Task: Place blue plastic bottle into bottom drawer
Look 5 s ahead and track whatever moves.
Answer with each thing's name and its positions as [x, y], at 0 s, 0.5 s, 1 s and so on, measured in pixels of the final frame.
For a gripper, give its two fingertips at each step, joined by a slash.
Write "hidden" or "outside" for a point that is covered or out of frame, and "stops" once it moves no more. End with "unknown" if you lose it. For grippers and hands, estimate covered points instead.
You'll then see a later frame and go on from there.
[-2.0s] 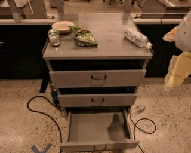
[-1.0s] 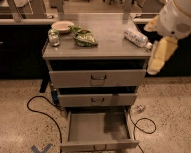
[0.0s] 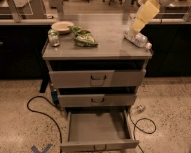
clear plastic bottle with blue label: [137, 38] [137, 38] [137, 38] [137, 38] [137, 38] [137, 38] [137, 38] [137, 38] [137, 38] [131, 37] [132, 37]
robot gripper with yellow fingers: [132, 34]/[134, 6] [134, 31]/[141, 10] [134, 29]/[143, 13] [132, 28]/[143, 13] [130, 28]/[142, 15] [126, 28]/[140, 18] [123, 29]/[139, 21] [122, 35]/[140, 30] [123, 37]/[140, 33] [120, 41]/[139, 39] [118, 42]/[138, 40]

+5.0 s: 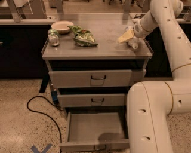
clear plastic bottle with blue label: [132, 37] [131, 37] [128, 38] [127, 37] [126, 37] [138, 38] [156, 37] [166, 33] [171, 41] [179, 58] [180, 71]
robot gripper with yellow fingers: [118, 42]/[138, 40] [120, 42]/[137, 40] [122, 44]/[133, 41] [124, 44]/[132, 41] [124, 44]/[131, 40] [136, 46]/[142, 40] [155, 45]/[160, 38] [164, 43]/[170, 35] [170, 51]/[175, 42] [180, 69]/[185, 60] [182, 83]/[187, 74]

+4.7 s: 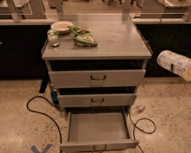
clear plastic bottle with blue label: [182, 66] [179, 74] [176, 83] [168, 103] [158, 114] [150, 118] [144, 116] [131, 117] [123, 117] [118, 119] [115, 119]
robot gripper with yellow fingers: [184, 79]/[189, 69] [182, 85]/[187, 76] [180, 94]/[185, 85] [169, 114]/[175, 106] [159, 124]/[165, 117] [150, 128]/[156, 121] [145, 126]/[151, 119] [133, 127]/[139, 119] [125, 127]/[131, 120] [120, 129]/[126, 122] [115, 128]/[121, 122]

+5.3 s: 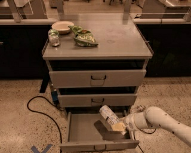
clear plastic bottle with blue label: [112, 119] [114, 119] [116, 120] [114, 119] [107, 119] [102, 121] [101, 121] [100, 123] [98, 123] [97, 125] [93, 129]
robot gripper with yellow fingers: [112, 128]/[118, 122] [114, 128]/[120, 122] [116, 128]/[122, 122] [114, 128]/[120, 122] [107, 127]/[112, 121] [101, 128]/[107, 123] [101, 129]/[107, 123] [99, 130]/[105, 125] [97, 131]/[103, 126] [96, 132]/[101, 127] [93, 136]/[98, 131]

